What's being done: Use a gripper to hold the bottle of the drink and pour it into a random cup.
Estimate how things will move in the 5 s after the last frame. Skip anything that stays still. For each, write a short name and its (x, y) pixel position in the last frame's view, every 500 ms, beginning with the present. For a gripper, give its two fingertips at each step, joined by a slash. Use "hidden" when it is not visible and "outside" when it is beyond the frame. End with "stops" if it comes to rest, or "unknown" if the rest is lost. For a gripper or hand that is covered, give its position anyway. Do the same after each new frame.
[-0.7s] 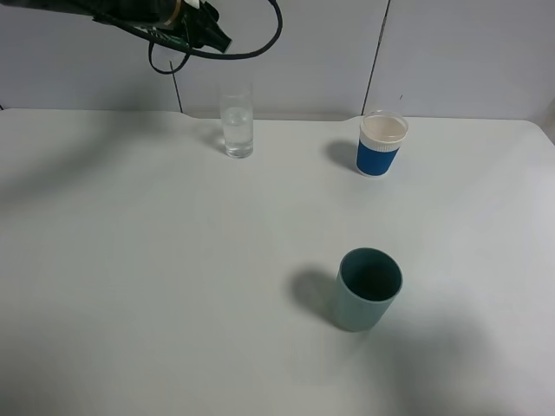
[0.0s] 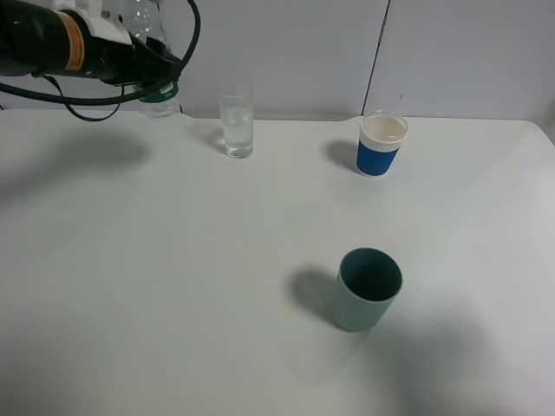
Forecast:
clear bottle with green label: (152, 56) (144, 100) (144, 135) (157, 159) (163, 170) (166, 176) stops
black gripper: (181, 67)/(169, 50) (174, 113)/(162, 95) (172, 150)/(161, 131) (182, 172)/(171, 152) (189, 182)/(178, 163) (194, 187)/(178, 162) (186, 188)/(163, 159) (170, 186)/(139, 158) (152, 184)/(115, 159) (126, 188)/(95, 176) (87, 166)/(70, 156)

